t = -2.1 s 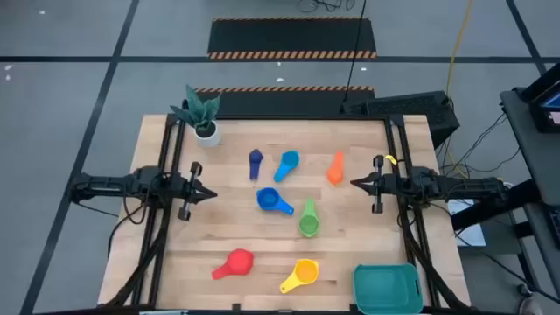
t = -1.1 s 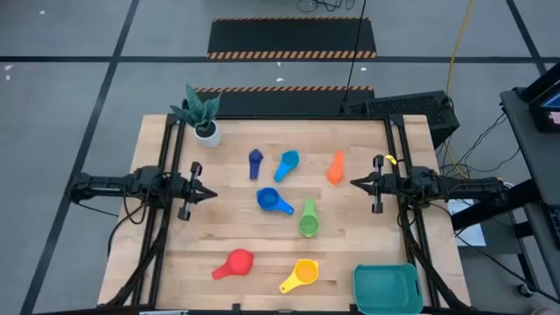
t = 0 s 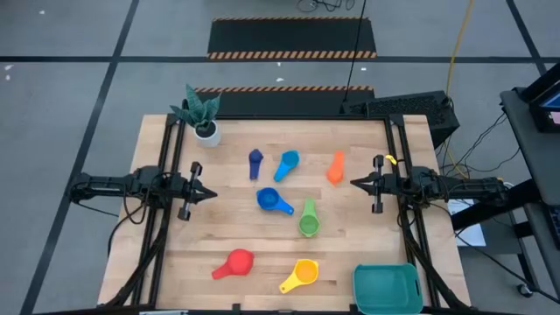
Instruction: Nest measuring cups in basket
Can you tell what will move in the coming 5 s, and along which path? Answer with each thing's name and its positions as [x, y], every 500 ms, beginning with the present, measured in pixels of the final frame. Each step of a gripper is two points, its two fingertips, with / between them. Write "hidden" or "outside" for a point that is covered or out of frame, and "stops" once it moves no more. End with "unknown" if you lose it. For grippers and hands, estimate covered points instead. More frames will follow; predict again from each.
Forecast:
robot's right gripper: [349, 185]/[349, 185] [349, 185]/[349, 185] [349, 185]/[349, 185] [349, 185]/[349, 185] [349, 185]/[349, 185] [349, 185]/[349, 185] [349, 185]/[349, 185] [350, 183]/[350, 183] [365, 162]/[365, 162] [347, 156]/[347, 156] [334, 166]/[335, 164]

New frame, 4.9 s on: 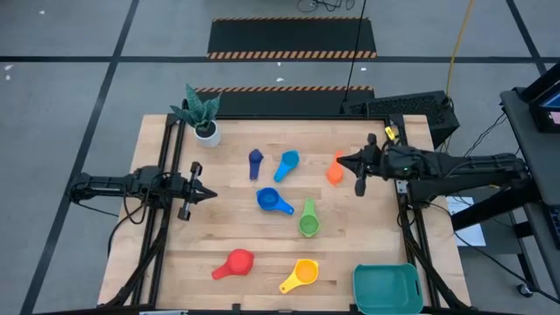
robot's left gripper: [218, 195]/[218, 196] [218, 195]/[218, 195] [213, 192]/[213, 192] [222, 199]/[222, 199] [236, 220]/[235, 221] [224, 229]/[220, 237] [208, 245]/[203, 253] [214, 264]/[209, 271] [216, 269]/[211, 276] stops
robot's right gripper: [336, 163]/[336, 162] [326, 183]/[327, 177] [314, 198]/[315, 191] [314, 206]/[315, 199] [316, 212]/[317, 205] stops

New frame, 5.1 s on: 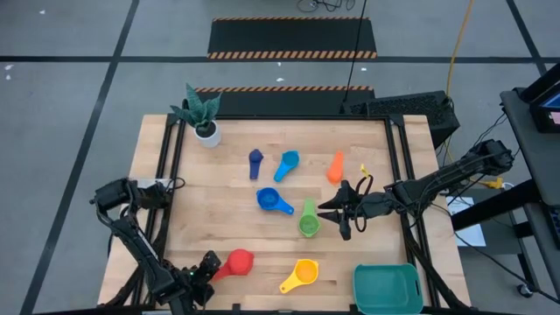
red measuring cup: [235, 263] [236, 263] [243, 251] [249, 238] [255, 228] [259, 232] [263, 235] [262, 239] [264, 239] stops
robot's left gripper: [221, 268]/[214, 276] [221, 270]/[218, 274] [232, 260]/[232, 260] [235, 244]/[235, 244] [239, 252]/[239, 252] [235, 247]/[235, 247] [238, 254]/[238, 254] [237, 258]/[237, 258] [238, 258]/[237, 258] [243, 252]/[243, 253] [243, 254]/[242, 254]
robot's right gripper: [318, 214]/[318, 208] [318, 214]/[318, 208] [316, 212]/[317, 205] [315, 212]/[315, 205] [315, 212]/[315, 205] [305, 223]/[305, 216] [286, 232]/[285, 222] [284, 236]/[283, 223] [286, 241]/[283, 229] [286, 238]/[283, 228] [285, 235]/[284, 234]

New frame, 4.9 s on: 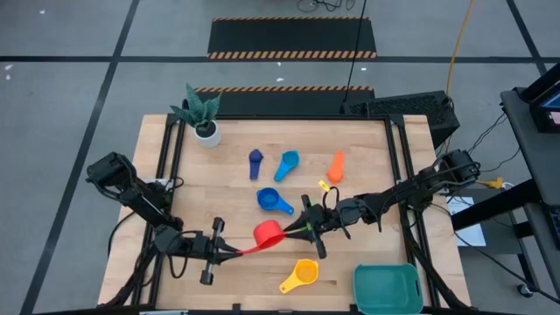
red measuring cup: [266, 235] [266, 235] [265, 230] [255, 234] [244, 239] [243, 237] [244, 234] stops
robot's left gripper: [243, 253]/[242, 254] [243, 246]/[242, 259] [226, 239]/[227, 257] [222, 239]/[227, 256] [213, 247]/[217, 265] [210, 245]/[215, 262] [217, 247]/[222, 264] [231, 236]/[234, 258] [227, 229]/[230, 248] [226, 228]/[230, 245] [228, 227]/[232, 241]
robot's right gripper: [285, 235]/[284, 232] [285, 235]/[285, 235] [284, 230]/[284, 230] [275, 226]/[275, 226] [258, 238]/[258, 238] [259, 235]/[259, 235] [259, 233]/[260, 233] stops

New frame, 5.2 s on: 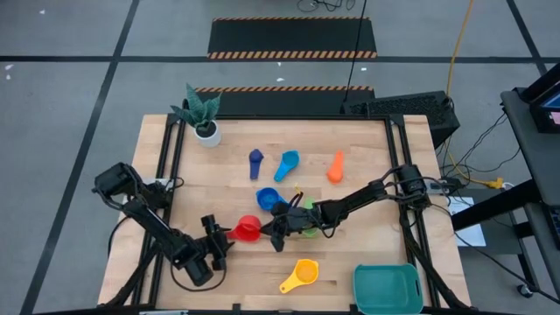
red measuring cup: [244, 230] [244, 233] [243, 236] [242, 239] [248, 256] [239, 243] [241, 238] [244, 233] [246, 231] [248, 232] [250, 233]
robot's left gripper: [229, 227]/[232, 238] [230, 229]/[231, 235] [229, 234]/[230, 237] [229, 256]/[229, 256] [230, 268]/[230, 268] [225, 256]/[225, 257] [230, 244]/[229, 252] [233, 237]/[231, 248] [238, 224]/[238, 240] [243, 223]/[243, 241] [230, 223]/[231, 241]
robot's right gripper: [261, 230]/[261, 229] [262, 230]/[263, 227] [264, 232]/[267, 223] [273, 237]/[275, 225] [293, 262]/[290, 248] [293, 262]/[290, 247] [293, 262]/[290, 247] [293, 263]/[290, 248] [293, 263]/[290, 248] [294, 264]/[290, 249] [295, 267]/[292, 252]

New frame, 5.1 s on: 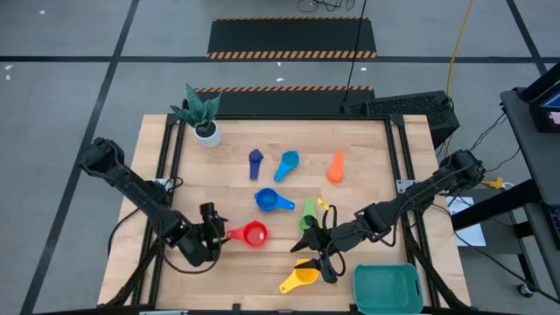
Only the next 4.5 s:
robot's left gripper: [228, 221]/[230, 238] [230, 227]/[231, 244] [235, 231]/[235, 249] [225, 231]/[227, 248] [229, 230]/[233, 247] [238, 226]/[242, 242] [247, 224]/[250, 235] [248, 224]/[251, 239] [241, 219]/[246, 240] [252, 199]/[256, 219]
robot's right gripper: [295, 267]/[292, 252] [295, 267]/[292, 252] [297, 266]/[294, 252] [297, 266]/[294, 251] [298, 266]/[295, 251] [298, 266]/[295, 251] [298, 265]/[295, 251] [297, 262]/[294, 248] [291, 228]/[294, 214] [290, 202]/[296, 188]

